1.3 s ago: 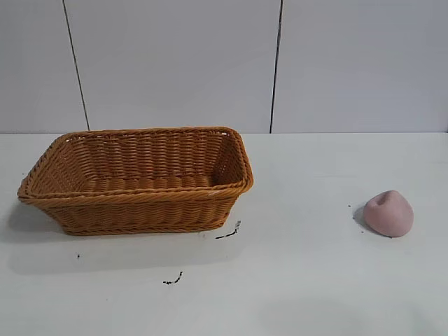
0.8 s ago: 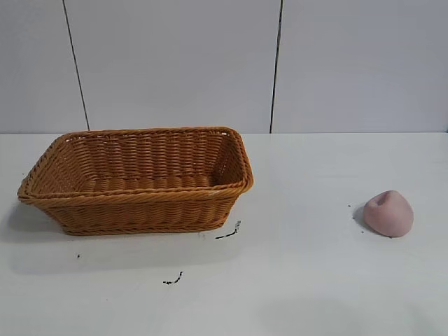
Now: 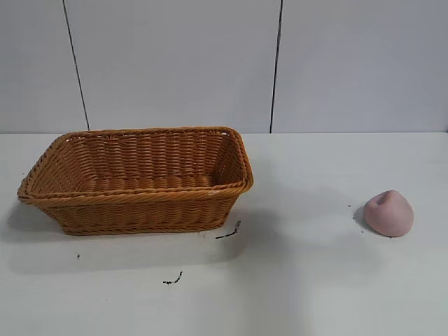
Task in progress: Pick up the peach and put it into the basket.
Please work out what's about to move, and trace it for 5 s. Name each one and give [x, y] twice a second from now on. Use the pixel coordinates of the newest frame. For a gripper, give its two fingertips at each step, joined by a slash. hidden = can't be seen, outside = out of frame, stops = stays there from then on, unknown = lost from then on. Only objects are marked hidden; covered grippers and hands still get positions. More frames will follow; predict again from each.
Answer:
pink peach: [389, 213] [389, 213] [389, 213] [388, 204] [383, 155] [378, 106] [328, 45] [198, 91] [152, 143] [153, 183] [151, 184]
black robot gripper: outside outside [347, 191]/[414, 193] [359, 197]/[422, 198] [362, 152]/[409, 149] [366, 107]/[395, 100] [320, 48]/[340, 38] [193, 97]/[209, 86] [135, 134]/[170, 120] [137, 134]/[197, 119] [226, 52]/[285, 49]

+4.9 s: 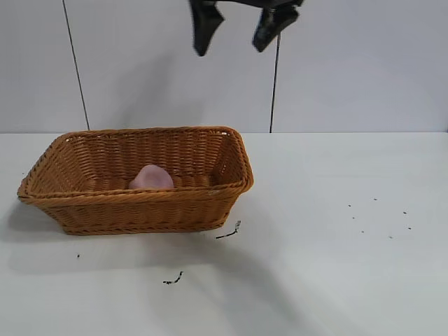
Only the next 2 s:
black robot gripper: [201, 55]/[260, 51] [304, 41]/[366, 42] [366, 33]/[429, 37] outside outside

